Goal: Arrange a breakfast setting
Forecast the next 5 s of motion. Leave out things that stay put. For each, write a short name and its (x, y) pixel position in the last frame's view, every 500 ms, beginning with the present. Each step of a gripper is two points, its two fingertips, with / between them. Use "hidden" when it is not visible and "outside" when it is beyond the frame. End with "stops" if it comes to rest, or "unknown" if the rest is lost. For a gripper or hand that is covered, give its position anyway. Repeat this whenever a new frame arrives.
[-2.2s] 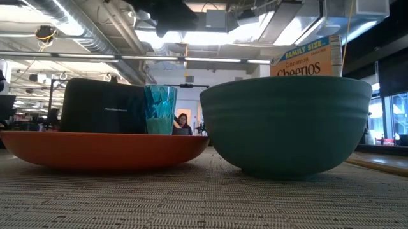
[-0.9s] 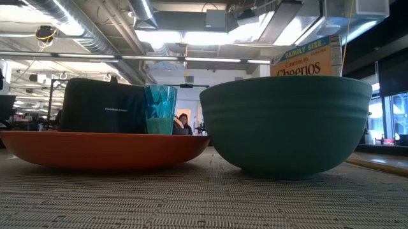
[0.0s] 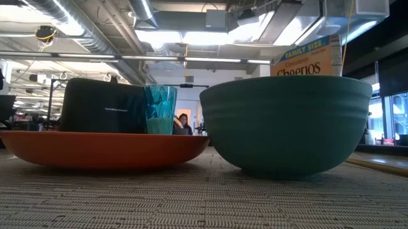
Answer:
red apple: hidden hidden hidden hidden hidden hidden hidden (172, 95) (164, 102) (152, 115) (158, 124)
robot's left gripper: outside outside outside outside outside outside outside (183, 59)/(183, 59) (167, 73)/(167, 73) (161, 85)/(162, 84) (163, 67)/(166, 63)

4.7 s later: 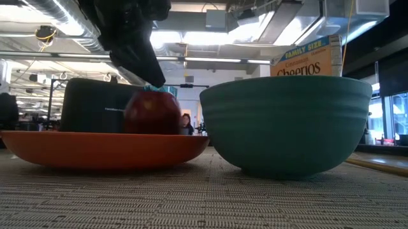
red apple: (152, 120) (162, 126) (159, 126) (159, 126) (159, 126) (159, 126) (159, 126) (159, 126) (159, 126) (159, 126) hidden
blue faceted tumbler: (160, 116) (160, 116) (160, 116) (160, 116) (160, 116) (160, 116) (160, 116) (161, 116) (160, 114) (153, 75) (152, 88)
orange plate: (105, 150) (105, 150) (105, 150) (105, 150) (105, 150) (105, 150) (105, 150) (105, 150) (105, 150) (105, 150) (115, 117)
robot's left gripper: (161, 86)/(162, 84) (163, 44)/(166, 39) (139, 42)/(143, 39) (151, 54)/(154, 50) (162, 50)/(165, 46) (169, 64)/(173, 62) (171, 89)/(172, 88) (165, 101)/(165, 100) (165, 96)/(165, 96) (163, 58)/(163, 58) (159, 65)/(159, 64)
robot's right gripper: outside outside outside outside/(272, 12) (262, 42)/(282, 61) (257, 34)/(277, 57) (257, 34)/(278, 57) (256, 35)/(277, 57) (257, 36)/(276, 57) (258, 36)/(277, 57) (261, 37)/(279, 58)

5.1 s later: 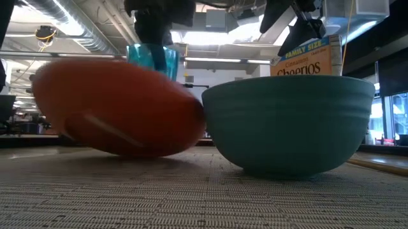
red apple: hidden hidden hidden (147, 127) (146, 126) (146, 126) (146, 126) (146, 126) (136, 126) stops
blue faceted tumbler: (152, 94) (152, 97) (152, 101) (152, 105) (156, 104) (156, 104) (156, 104) (156, 104) (150, 104) stops
wooden spoon: (371, 165) (371, 165) (371, 165) (371, 165) (371, 165) (371, 165) (371, 165) (371, 165) (370, 166) (370, 166) (375, 120)
orange plate: (118, 108) (105, 122) (93, 136) (80, 150) (78, 151) (78, 151) (78, 151) (78, 151) (66, 152) stops
green bowl: (288, 125) (290, 124) (293, 124) (295, 123) (297, 123) (297, 123) (297, 123) (297, 123) (287, 123) stops
robot's left gripper: (159, 69)/(158, 69) (163, 65)/(163, 65) (163, 71)/(163, 71) (156, 82)/(156, 82) (159, 78)/(159, 76) (165, 44)/(166, 39) (162, 41)/(163, 35) (161, 41)/(162, 36) (161, 41)/(162, 36) (161, 41)/(162, 36) (170, 38)/(172, 32)
robot's right gripper: (261, 36)/(279, 58) (261, 35)/(279, 58) (261, 36)/(278, 58) (261, 37)/(279, 58) (295, 71)/(309, 83) (339, 136)/(343, 139) (332, 154)/(338, 156) (313, 151)/(321, 158) (316, 159)/(320, 162) (312, 157)/(312, 157) (307, 105)/(307, 105)

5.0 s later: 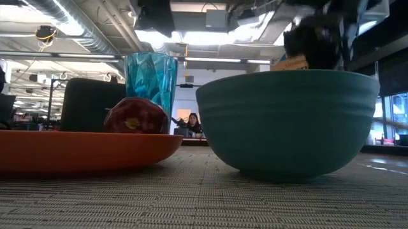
wooden spoon: (375, 120) (279, 24) hidden hidden hidden (214, 34) (223, 56) (228, 85) hidden hidden hidden
robot's left gripper: (170, 38)/(172, 32) (219, 9)/(223, 2) outside outside outside (184, 46)/(185, 45) (198, 47)/(197, 47) (214, 79)/(213, 80) (224, 79)/(221, 81) (230, 78)/(227, 80) (233, 74)/(229, 76)
robot's right gripper: (307, 105)/(307, 105) (274, 15)/(274, 15) outside outside outside outside outside outside stops

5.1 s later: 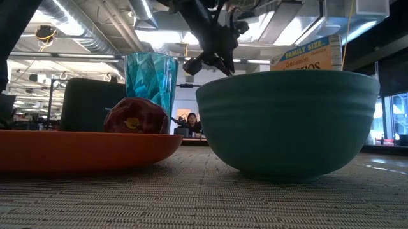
robot's left gripper: (232, 72)/(229, 75) (234, 69)/(227, 76) (226, 45)/(220, 56) outside outside outside outside (95, 3)/(95, 3) (93, 6)/(93, 6) (88, 28)/(88, 28) (86, 41)/(86, 41)
robot's right gripper: outside outside outside outside outside outside outside (326, 9)/(326, 9) (316, 32)/(316, 32) (326, 38)/(326, 38) (323, 46)/(323, 46)

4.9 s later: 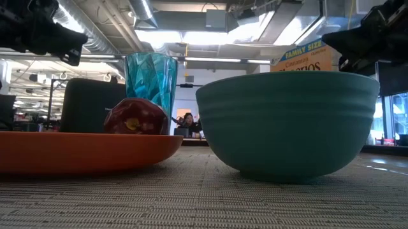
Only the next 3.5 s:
robot's left gripper: (86, 39)/(86, 39) (90, 46)/(90, 46) stops
robot's right gripper: (325, 41)/(325, 41) (325, 49)/(325, 49) stops

